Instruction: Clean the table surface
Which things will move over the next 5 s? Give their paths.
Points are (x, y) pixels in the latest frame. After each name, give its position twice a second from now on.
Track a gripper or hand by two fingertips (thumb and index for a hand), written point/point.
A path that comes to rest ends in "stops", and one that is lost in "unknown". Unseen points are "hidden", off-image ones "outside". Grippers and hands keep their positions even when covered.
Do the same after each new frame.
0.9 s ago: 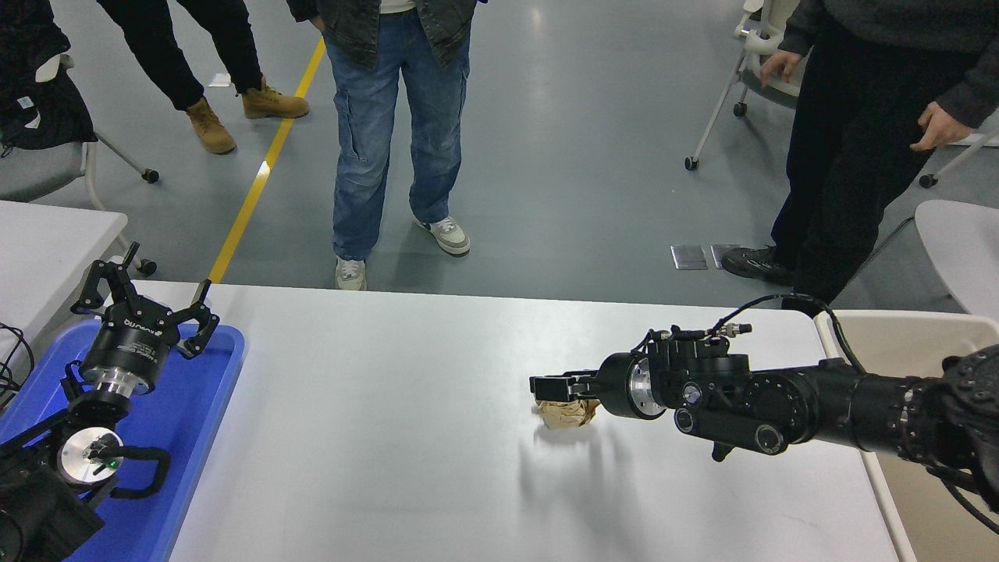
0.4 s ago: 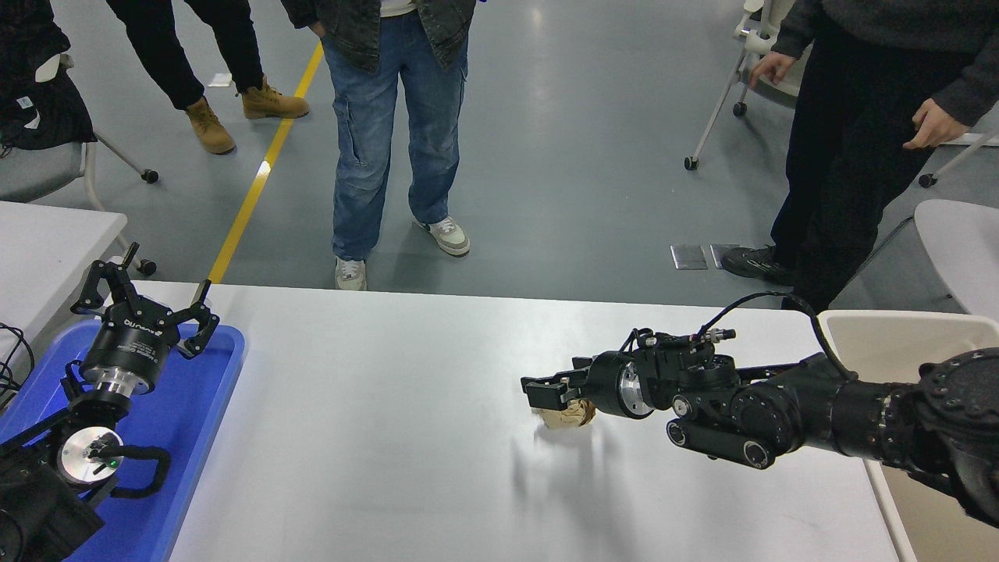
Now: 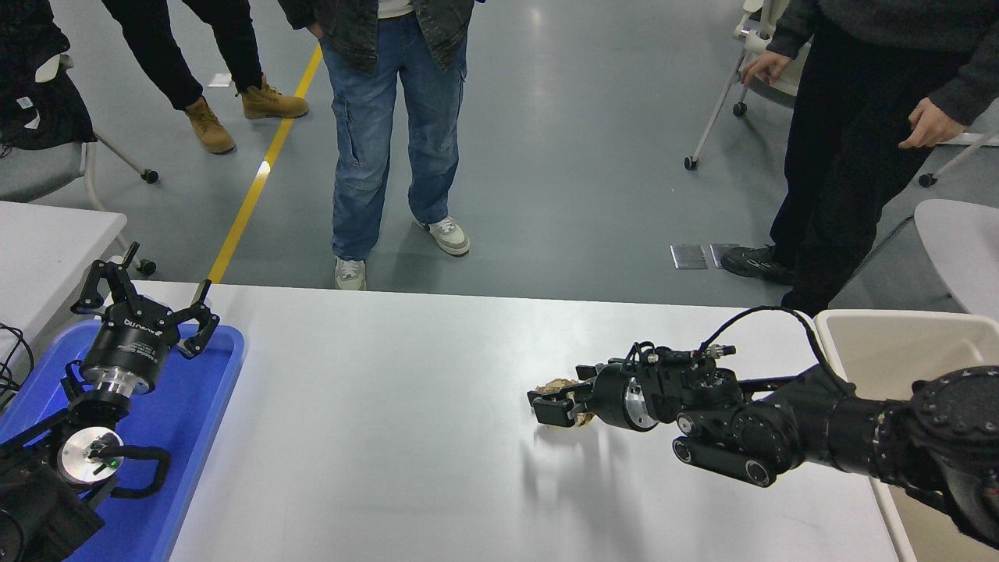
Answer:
crumpled brown paper ball: (565, 406) (564, 400) (557, 400) (550, 397) (536, 379) (588, 291) (660, 195) (744, 142) (884, 136) hidden hidden
human hand on the left: (770, 80)/(743, 84) (773, 83)/(755, 90) (777, 84)/(766, 91) (777, 84)/(766, 91) (782, 86)/(771, 92) (791, 87)/(782, 95) (791, 87)/(784, 95) (792, 88)/(784, 96) (798, 94)/(789, 101) stops
human hand on the right: (910, 122)/(899, 147) (912, 126)/(902, 150) (913, 130)/(907, 153) (913, 130)/(907, 153) (919, 127)/(911, 150) (922, 126)/(913, 148) outside outside outside (935, 123)/(926, 148) (937, 131)/(927, 153)
robot's right gripper: (528, 405)/(572, 380) (541, 422)/(580, 395) (536, 422)/(570, 397) (546, 406)/(546, 406) (536, 383)/(536, 383) (586, 292)/(586, 292) (649, 192)/(649, 192) (726, 134)/(726, 134) (915, 139)/(915, 139) outside outside

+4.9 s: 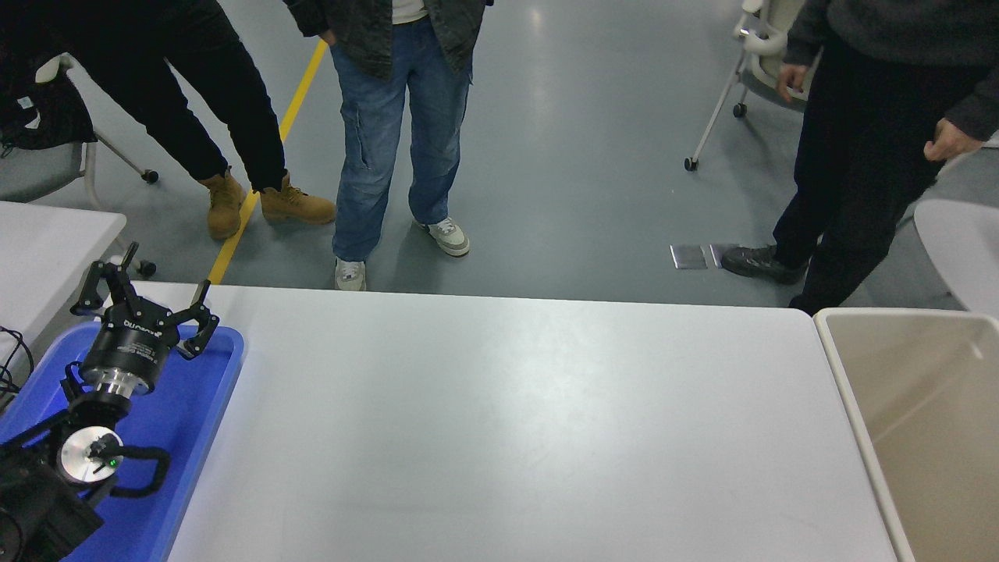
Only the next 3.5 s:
crumpled brown paper ball: hidden hidden (990, 402) (947, 418) hidden hidden hidden hidden
human hand on the left: (796, 91)/(785, 100) (818, 103)/(804, 112) (859, 140)/(844, 149) (883, 165)/(874, 172) (878, 154)/(868, 162) (870, 152)/(860, 161) (879, 154)/(868, 162) (893, 164)/(882, 171)
robot's right gripper: outside outside (980, 397)/(994, 405) (957, 378)/outside outside (987, 265)/outside (842, 199)/(830, 257) (732, 213)/(700, 265)

